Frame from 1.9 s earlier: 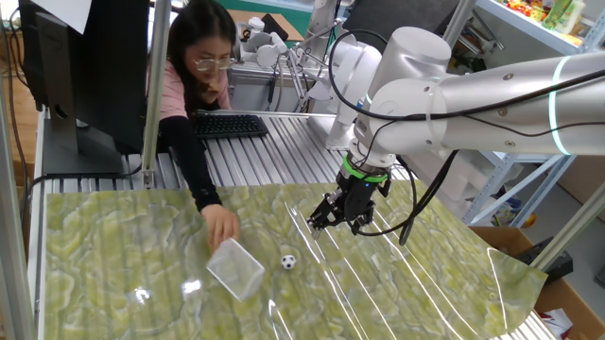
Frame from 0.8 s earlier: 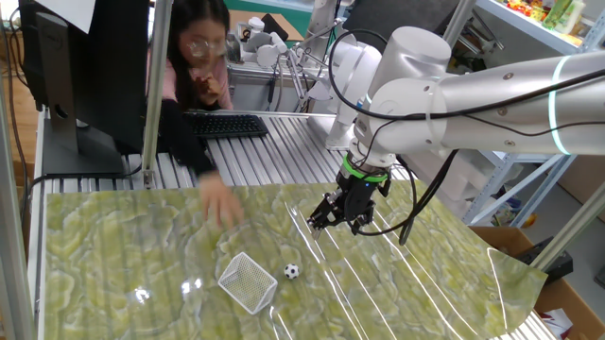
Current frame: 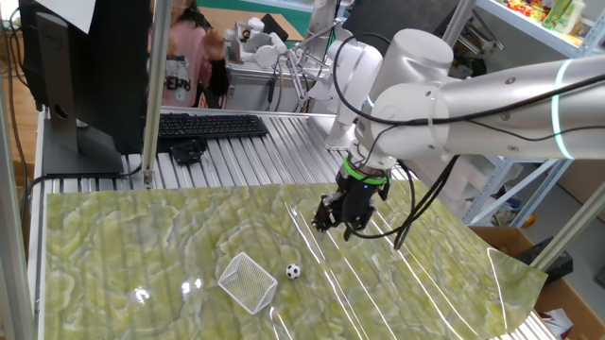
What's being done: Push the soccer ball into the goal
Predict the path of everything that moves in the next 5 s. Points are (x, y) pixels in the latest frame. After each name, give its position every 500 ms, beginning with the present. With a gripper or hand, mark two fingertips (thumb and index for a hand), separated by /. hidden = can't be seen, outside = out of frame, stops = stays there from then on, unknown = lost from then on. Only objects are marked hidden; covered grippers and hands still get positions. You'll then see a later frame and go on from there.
human hand on the right: (206, 37)/(214, 30) (234, 38)/(240, 34) (238, 44)/(243, 40) (234, 58)/(239, 55) (233, 54)/(238, 50) (232, 48)/(237, 45) (232, 47)/(236, 43) (232, 47)/(236, 43) (232, 47)/(236, 43) (236, 46)/(240, 42) (241, 47)/(246, 43)
gripper: (315, 239)/(348, 239) (320, 243)/(334, 245) (322, 246)/(324, 247) (322, 247)/(324, 247) (322, 247)/(324, 247) (323, 247)/(324, 247) (312, 258)/(312, 258) (304, 265)/(304, 265) (303, 266)/(303, 266) (304, 265)/(304, 265) (320, 257)/(320, 257)

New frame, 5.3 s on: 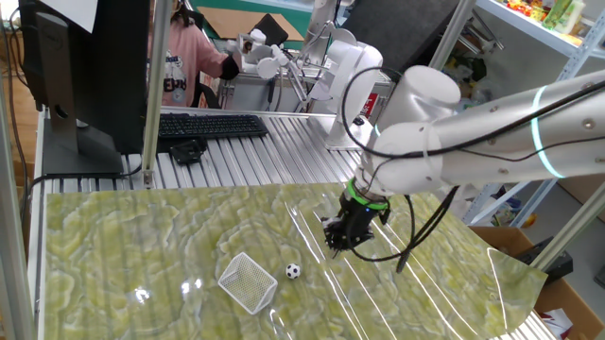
human hand on the right: (245, 48)/(250, 44) (244, 51)/(249, 47) (242, 51)/(246, 47) (239, 53)/(244, 49) (237, 54)/(242, 50) (236, 54)/(241, 50) (236, 55)/(241, 51) (236, 56)/(241, 52) (236, 56)/(241, 52) (237, 52)/(242, 48) (243, 34)/(248, 30)
gripper: (331, 258)/(331, 258) (327, 260)/(327, 260) (319, 255)/(319, 255) (314, 261)/(314, 261) (309, 257)/(309, 257) (308, 250)/(308, 250) (309, 257)/(309, 257) stops

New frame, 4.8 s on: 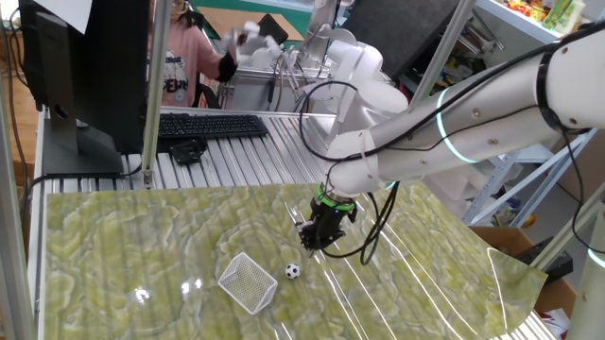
small soccer ball: (293, 271) (292, 271) (288, 270) (288, 270) (288, 270) (289, 270) (289, 271) (287, 271) (279, 278) (276, 285) (275, 291)
human hand on the right: (239, 41)/(244, 37) (249, 24)/(253, 20) (253, 10)/(258, 7) (253, 10)/(258, 7) (252, 11)/(257, 8) (250, 14)/(255, 10) (248, 16)/(252, 12) (247, 17)/(252, 13) (245, 19)/(250, 15) stops
gripper: (308, 258)/(308, 258) (308, 258)/(308, 258) (309, 258)/(309, 258) (310, 259)/(310, 259) (308, 259)/(308, 259) (298, 265)/(298, 265) (299, 266)/(299, 266) (297, 270)/(297, 270) (294, 278)/(294, 278) (291, 284)/(291, 284) (286, 287)/(286, 287)

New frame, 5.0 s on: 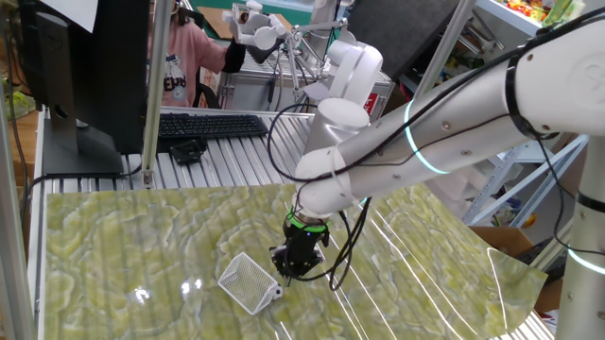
small soccer ball: (275, 291) (279, 294) (283, 297) (286, 299) stops
human hand on the right: (241, 19)/(246, 15) (241, 19)/(246, 15) (244, 19)/(248, 15) (247, 21)/(252, 17) (250, 23)/(255, 19) (253, 23)/(258, 19) (252, 23)/(257, 19) (251, 24)/(255, 20) (250, 24)/(255, 20) (248, 24)/(252, 20) (246, 21)/(250, 17)
gripper: (286, 287)/(286, 287) (285, 288)/(285, 288) (292, 290)/(292, 290) (297, 292)/(297, 292) (306, 299)/(306, 299) (312, 300)/(312, 300) (310, 305)/(310, 305) (308, 316)/(308, 316) (306, 318)/(306, 318) (300, 316)/(300, 316) (296, 311)/(296, 311)

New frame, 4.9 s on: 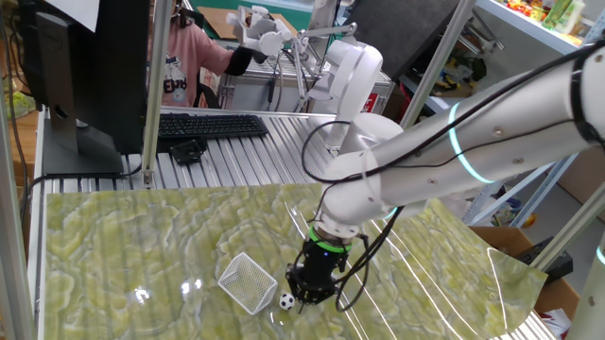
small soccer ball: (286, 301) (286, 301) (283, 297) (280, 291) (278, 288) (278, 284) (282, 285) (282, 286) (282, 288) (275, 282) (268, 277)
gripper: (297, 312)/(297, 312) (297, 307)/(297, 307) (293, 306)/(293, 306) (288, 303)/(288, 303) (285, 303)/(285, 303) (283, 299)/(283, 299) (288, 299)/(288, 299) (293, 297)/(293, 297) (294, 291)/(294, 291) stops

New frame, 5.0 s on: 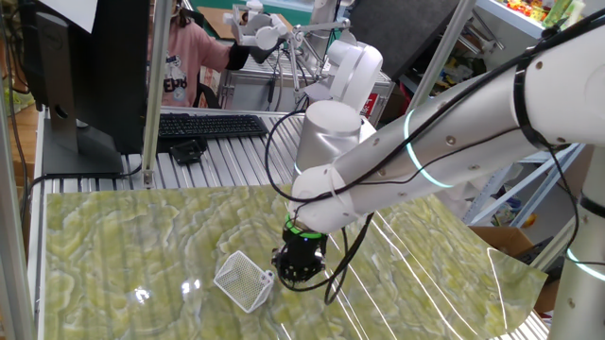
small soccer ball: (268, 277) (269, 275) (275, 273) (280, 273) (281, 274) (283, 275) (283, 276) (284, 275) (280, 276) (277, 278) (275, 279)
gripper: (291, 290)/(291, 290) (288, 290)/(288, 290) (281, 290)/(281, 290) (284, 282)/(284, 282) (288, 282)/(288, 282) (293, 281)/(293, 281) (293, 280)/(293, 280) (297, 273)/(297, 273) (292, 273)/(292, 273) (290, 274)/(290, 274) (285, 280)/(285, 280)

